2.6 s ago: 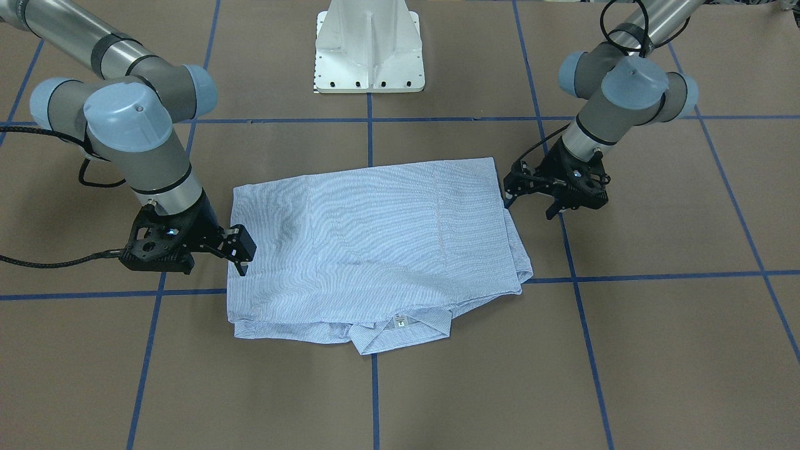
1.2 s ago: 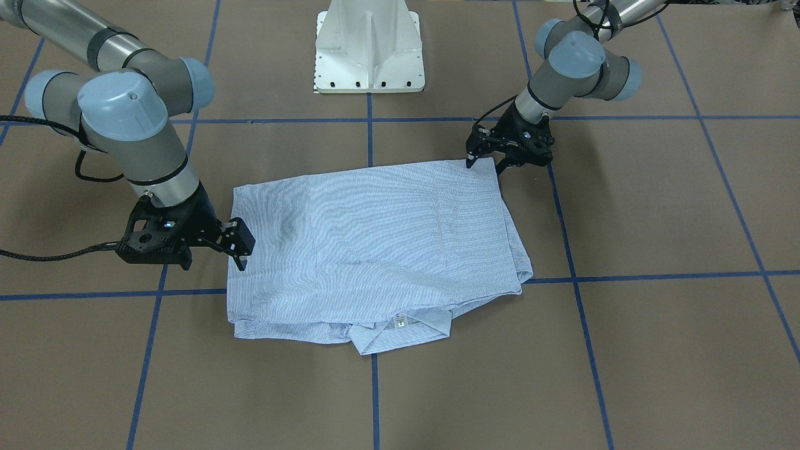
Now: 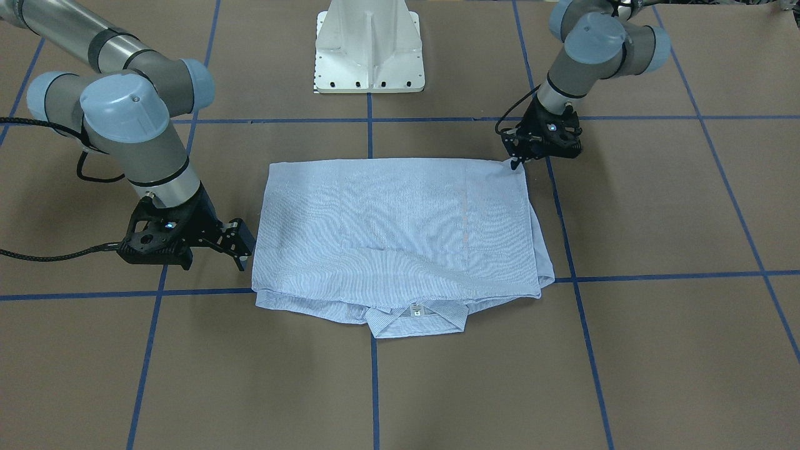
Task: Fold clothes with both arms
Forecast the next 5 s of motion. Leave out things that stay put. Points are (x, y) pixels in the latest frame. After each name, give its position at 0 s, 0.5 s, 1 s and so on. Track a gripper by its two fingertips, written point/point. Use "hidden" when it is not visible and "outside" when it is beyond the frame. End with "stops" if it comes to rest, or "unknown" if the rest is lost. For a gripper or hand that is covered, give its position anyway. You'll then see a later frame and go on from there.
light blue striped shirt: (400, 240) (415, 262) (431, 284) (446, 306) stops
robot's left gripper: (512, 166)/(512, 166) (566, 263)/(566, 263) (577, 358)/(576, 358) (592, 353)/(562, 344) (600, 313)/(550, 300) (583, 302)/(535, 291) (581, 301)/(533, 289) (581, 299)/(533, 288) (584, 292)/(537, 281) stops
robot's right gripper: (242, 267)/(192, 266) (244, 266)/(194, 265) (246, 265)/(195, 264) (270, 257)/(222, 254) (321, 231)/(281, 222) (337, 217)/(301, 206) (339, 211)/(308, 202) (336, 212)/(311, 204) (335, 213)/(314, 207) (327, 209)/(327, 209) (327, 203)/(327, 203)

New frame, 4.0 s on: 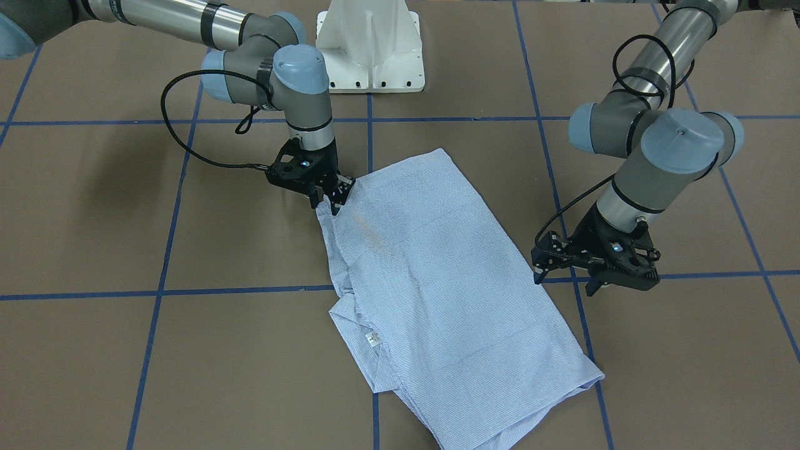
robot's left gripper: (584, 293)/(537, 281) (584, 292)/(537, 280) (584, 292)/(537, 280) (584, 292)/(537, 280) (584, 291)/(536, 280) (584, 291)/(536, 280) (584, 291)/(536, 280) (584, 291)/(536, 279) (584, 291)/(536, 279) (583, 290)/(535, 278) (563, 272)/(517, 259)
robot's right gripper: (335, 213)/(314, 207) (328, 210)/(327, 209) (328, 203)/(328, 203) (328, 208)/(308, 203) (331, 213)/(305, 206) (333, 212)/(312, 206) (334, 209)/(313, 203) (333, 209)/(314, 204) (329, 208)/(321, 206) (329, 203)/(328, 203) (331, 164)/(330, 164)

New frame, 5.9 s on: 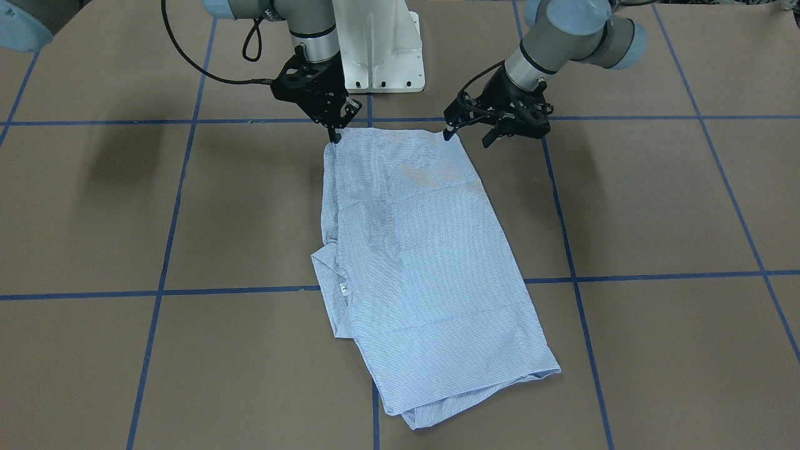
light blue striped shirt: (422, 278) (422, 278) (422, 278) (422, 278) (422, 278) (422, 278) (422, 278) (415, 263) (406, 247) (397, 228) (387, 202)
robot's left gripper: (483, 147)/(446, 140) (468, 128)/(436, 127) (461, 124)/(433, 125) (455, 121)/(429, 123) (451, 128)/(429, 130) (458, 138)/(436, 140) (459, 140)/(437, 143) (449, 141)/(438, 143) (439, 135)/(438, 135) (427, 101)/(426, 101) (434, 85)/(434, 85)
robot's right gripper: (335, 142)/(335, 142) (333, 145)/(333, 145) (333, 146)/(333, 146) (333, 145)/(333, 145) (333, 145)/(333, 145) (334, 145)/(333, 145) (334, 145)/(334, 145) (334, 145)/(333, 145) (328, 143)/(328, 143) (319, 87)/(319, 87) (310, 76)/(310, 76)

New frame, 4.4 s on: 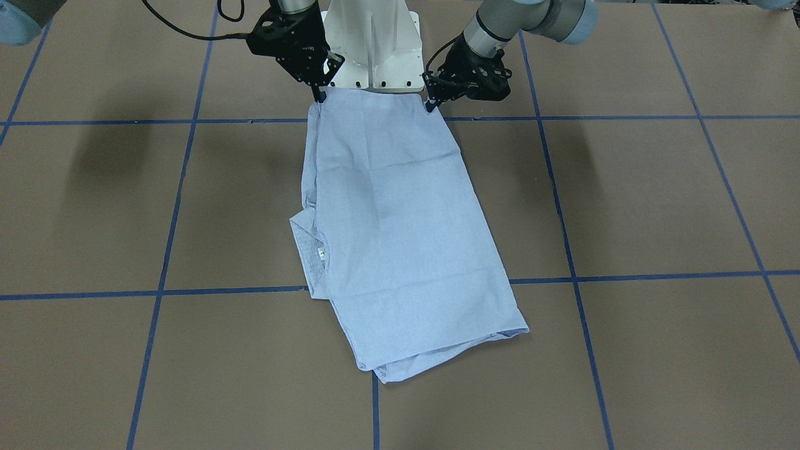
light blue striped shirt: (400, 235) (387, 203) (389, 216) (391, 235) (393, 251) (396, 266) (398, 280) (399, 293) (399, 301) stops
robot's left gripper: (429, 110)/(429, 110) (430, 80)/(430, 80) (443, 123)/(442, 123) (453, 161)/(452, 161) (462, 200)/(461, 200) (461, 243)/(460, 243) (468, 267)/(467, 267) (471, 291)/(471, 291) (473, 316)/(467, 316) (502, 310)/(460, 308) (518, 280)/(472, 270)
robot's right gripper: (321, 102)/(321, 102) (313, 70)/(312, 70) (307, 108)/(306, 108) (310, 141)/(310, 141) (321, 198)/(321, 198) (322, 244)/(321, 244) (321, 263)/(321, 263) (318, 277)/(317, 277) (318, 300)/(317, 299) (342, 301)/(303, 294) (352, 289)/(304, 282)

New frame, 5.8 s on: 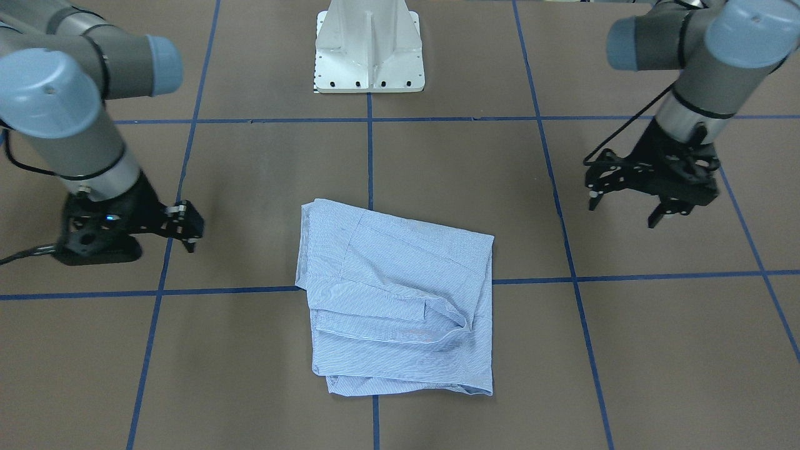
robot's left gripper: (646, 225)/(593, 209) outside/(751, 177) outside outside outside stops
robot's right gripper: (190, 248)/(130, 252) outside outside outside outside outside outside outside outside outside outside

